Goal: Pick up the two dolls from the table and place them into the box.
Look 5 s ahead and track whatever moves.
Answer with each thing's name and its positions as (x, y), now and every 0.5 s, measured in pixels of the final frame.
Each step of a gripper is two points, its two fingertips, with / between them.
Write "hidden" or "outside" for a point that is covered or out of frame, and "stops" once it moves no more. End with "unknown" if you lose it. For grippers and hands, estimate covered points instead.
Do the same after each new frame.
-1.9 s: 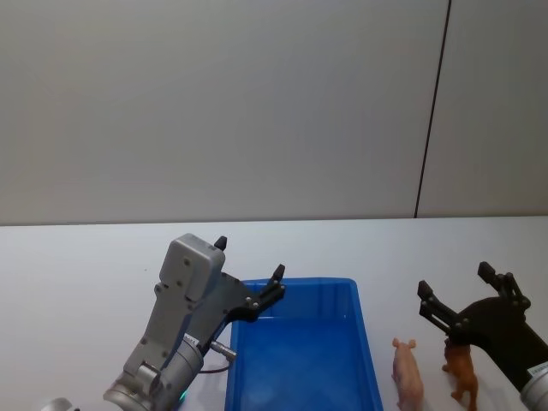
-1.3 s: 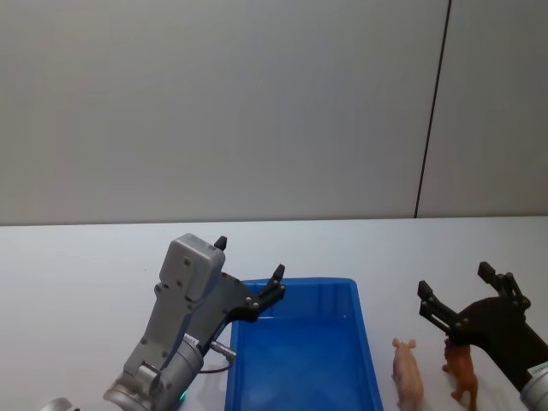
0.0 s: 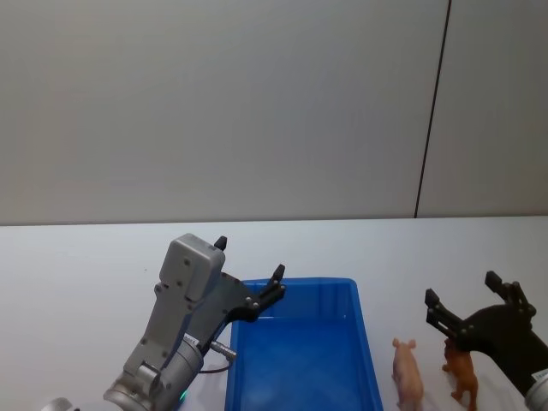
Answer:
brown toy lion: (461, 365) (461, 365) (461, 365) (461, 365) (461, 351) (451, 326) (415, 312) (362, 340) (308, 368) (297, 373) (297, 373)
robot's right gripper: (429, 296)/(486, 278) (437, 327)/(493, 310) (445, 360)/(500, 345) (447, 373)/(482, 364) (457, 373)/(472, 369) (455, 340)/(471, 335) (415, 308)/(430, 301) (347, 302)/(366, 291) (312, 318)/(352, 292) (348, 323)/(399, 296) (399, 341)/(453, 318)

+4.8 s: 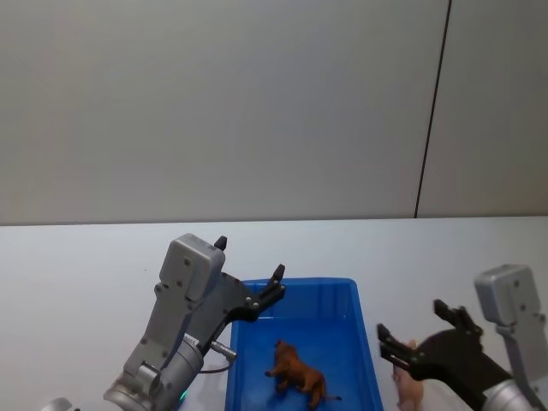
pink toy pig: (408, 375) (408, 375) (408, 375) (410, 372) (414, 368) (419, 358) (409, 319) (355, 320) (300, 333) (280, 335) (280, 335)
robot's right gripper: (380, 330)/(434, 306) (412, 358)/(466, 336) (403, 380)/(455, 355) (397, 391)/(448, 366) (410, 386)/(445, 371) (423, 375)/(443, 367) (414, 337)/(435, 328) (367, 308)/(388, 297) (335, 307)/(376, 284) (356, 306)/(406, 282) (386, 308)/(440, 288)

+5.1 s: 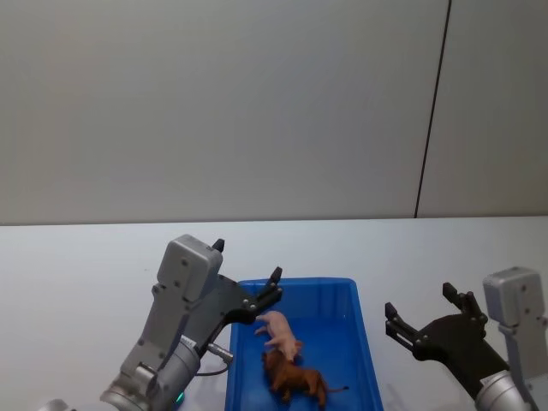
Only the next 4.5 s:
round blue toy: hidden (167, 390) (167, 390) (167, 389) (166, 389) (166, 388) (181, 348) (229, 303) hidden hidden
robot's left gripper: (218, 244)/(273, 271) (187, 269)/(241, 292) (158, 311)/(211, 330) (145, 344)/(195, 361) (152, 362)/(180, 371) (158, 365)/(172, 369) (174, 329)/(184, 333) (225, 283)/(232, 287) (280, 256)/(306, 273) (294, 244)/(340, 277)
robot's right gripper: (390, 309)/(444, 289) (397, 309)/(452, 290) stops

